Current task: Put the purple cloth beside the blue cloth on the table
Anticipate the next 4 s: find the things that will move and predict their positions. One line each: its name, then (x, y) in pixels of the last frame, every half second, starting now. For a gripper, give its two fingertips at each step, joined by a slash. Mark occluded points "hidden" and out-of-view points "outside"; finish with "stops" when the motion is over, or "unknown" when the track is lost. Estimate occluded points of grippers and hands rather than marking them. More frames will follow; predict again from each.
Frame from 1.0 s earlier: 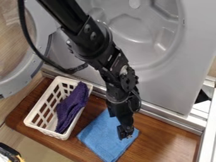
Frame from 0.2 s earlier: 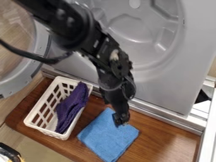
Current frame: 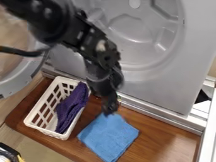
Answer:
purple cloth: (71, 107) (71, 107) (70, 107) (70, 108) (71, 110) (71, 107) (92, 104) (131, 118) (149, 134)
black robot gripper: (106, 115)/(94, 95) (85, 111)/(71, 94) (82, 113)/(69, 98) (82, 116)/(71, 103) (77, 112)/(72, 106) (77, 104)/(72, 99) (97, 102)/(91, 97) (136, 117)/(130, 111) (158, 137)/(153, 130)

